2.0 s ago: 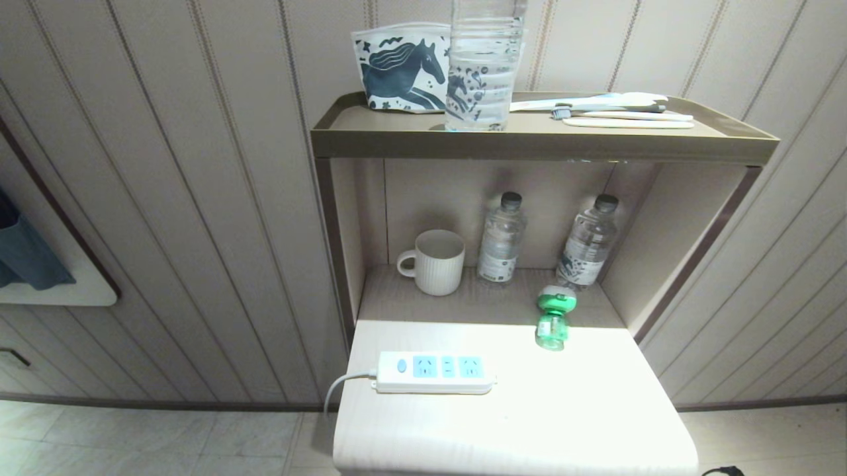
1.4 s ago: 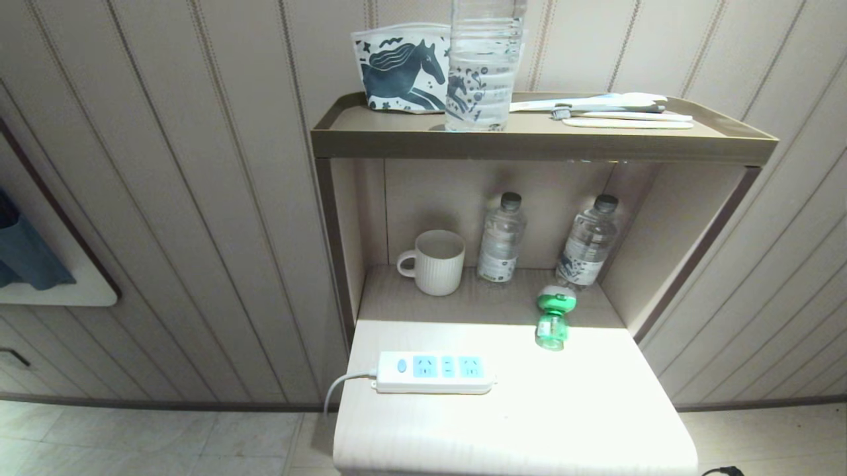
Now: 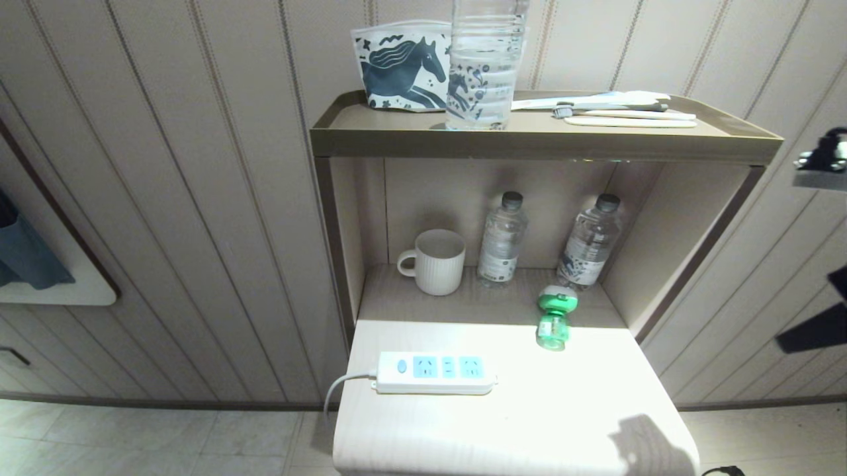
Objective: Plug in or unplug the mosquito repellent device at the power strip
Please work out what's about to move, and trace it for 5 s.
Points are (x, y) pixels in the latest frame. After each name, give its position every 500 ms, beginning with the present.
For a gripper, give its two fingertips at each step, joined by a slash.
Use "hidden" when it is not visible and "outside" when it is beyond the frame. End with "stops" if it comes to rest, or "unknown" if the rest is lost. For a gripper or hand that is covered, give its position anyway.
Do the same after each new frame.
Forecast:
robot's right gripper: (778, 359)/(780, 358) (637, 320)/(640, 319) (583, 319)/(632, 312) (533, 315)/(600, 314) (508, 325)/(579, 322) (498, 339)/(567, 332) (504, 317)/(574, 313) (516, 298)/(587, 297) (536, 289)/(608, 293) (553, 289)/(625, 295) (538, 310)/(609, 314)

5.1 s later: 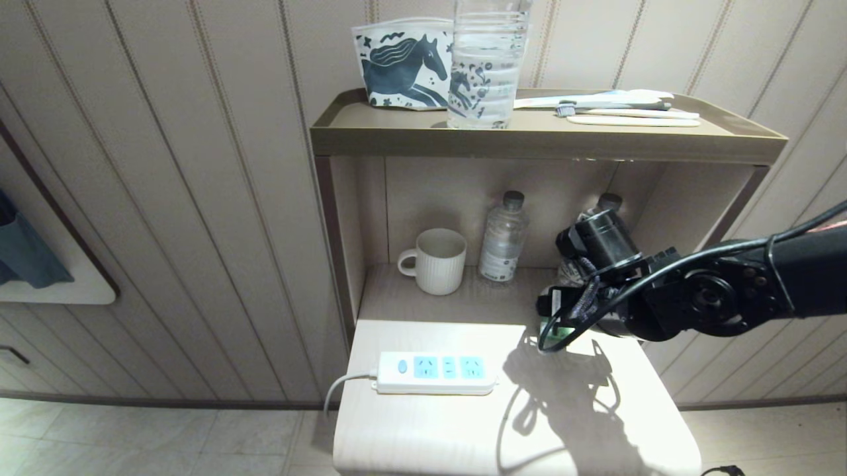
green mosquito repellent device: (555, 317) (555, 317) (556, 315) (557, 313) (557, 312) (560, 312) (559, 315) (574, 325) (590, 336) (617, 356) (624, 365)
robot's right gripper: (539, 314)/(609, 318) (533, 314)/(600, 320) (528, 308)/(594, 320) (527, 302)/(592, 316) (528, 298)/(591, 313) (542, 307)/(576, 315) (540, 307)/(573, 315) (547, 304)/(585, 309) (557, 328)/(600, 329) (597, 381)/(641, 373) (575, 351)/(618, 342)

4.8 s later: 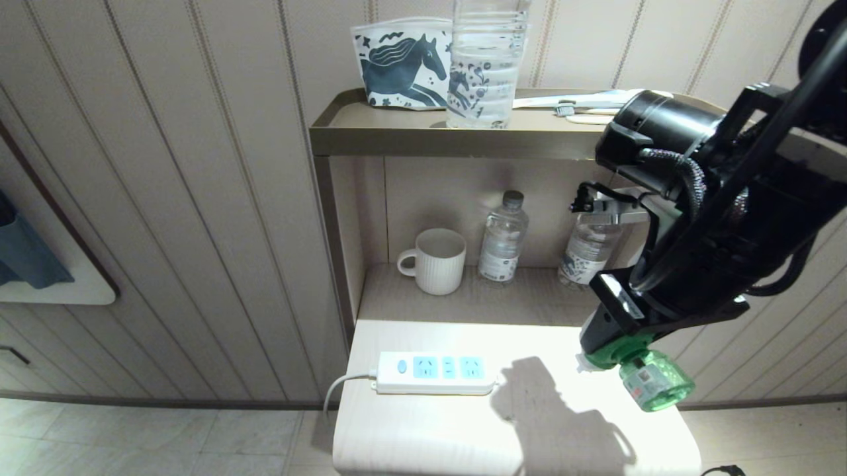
green mosquito repellent device: (633, 368) (612, 362) (607, 371) (607, 384) (601, 401) (551, 405) (503, 404) (491, 407) (487, 405) (482, 397) (470, 383)
white power strip: (435, 373) (435, 373) (435, 379) (434, 386) (434, 394) stops
robot's right gripper: (589, 361)/(633, 353) (567, 357)/(610, 347) (560, 370)/(603, 356) (563, 381)/(605, 365) (559, 398)/(601, 380) (508, 405)/(546, 389) (478, 409)/(512, 393) (468, 412)/(500, 396) (463, 409)/(495, 395) (460, 399)/(492, 387) (449, 383)/(481, 374)

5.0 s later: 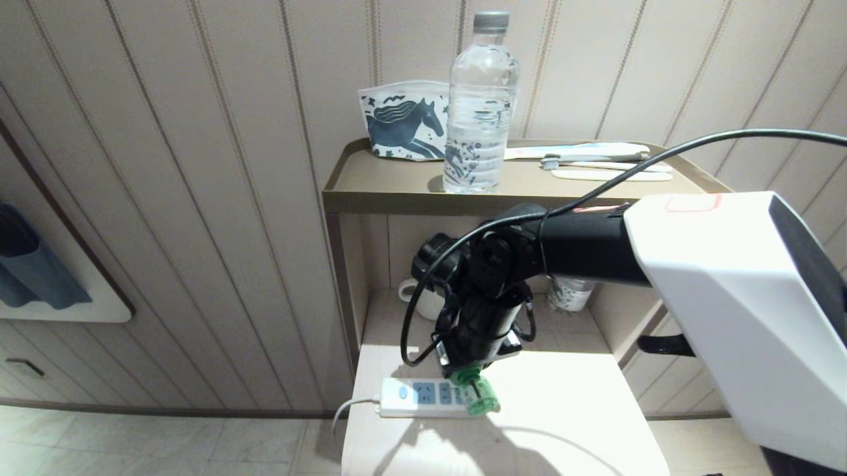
green mosquito repellent device: (470, 383) (459, 385) (449, 387) (444, 383) (440, 384) (439, 379) (448, 363) (472, 369) (492, 400) (490, 417) (485, 422)
robot's right gripper: (449, 383)/(481, 374) (433, 374)/(464, 367) (428, 386)/(459, 377) (425, 382)/(455, 373) (419, 381)/(449, 371) (416, 381)/(446, 371) (422, 350)/(453, 343) (451, 360)/(486, 352) (466, 400)/(503, 390) (463, 420)/(499, 410) (462, 422)/(497, 412)

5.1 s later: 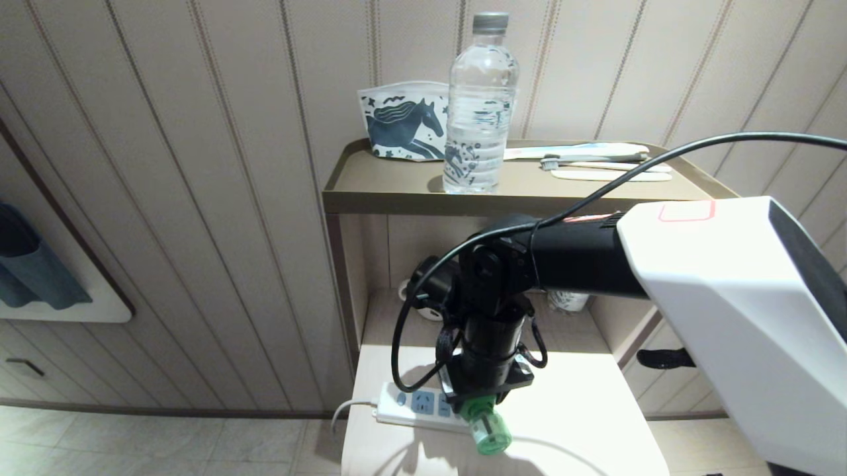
green mosquito repellent device: (483, 420) (478, 409) (477, 407) (478, 406) (476, 406) (475, 406) (474, 406) (473, 406) (471, 405) (469, 395) (469, 395)
robot's right gripper: (459, 417)/(494, 409) (456, 408)/(490, 400) (454, 401)/(488, 394) (455, 403)/(490, 396) (455, 410)/(490, 402) stops

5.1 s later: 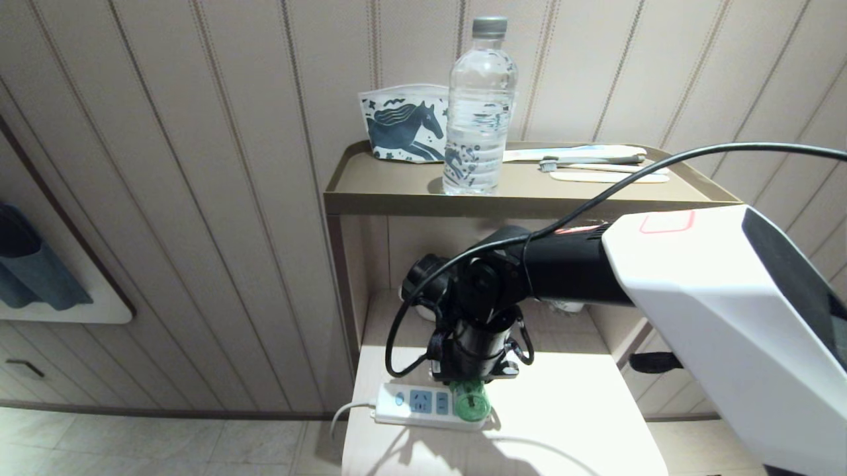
green mosquito repellent device: (470, 395) (472, 400) (474, 403) (473, 403) (477, 402) (481, 401) (483, 403) (482, 408) stops
robot's right gripper: (459, 414)/(493, 410) (464, 417)/(498, 413) (465, 418)/(499, 413) (463, 409)/(496, 405) (462, 403)/(496, 399) (464, 390)/(497, 387) (466, 393)/(500, 389) (462, 397)/(496, 393) (462, 393)/(495, 390) (464, 402)/(497, 399) (466, 406)/(499, 403)

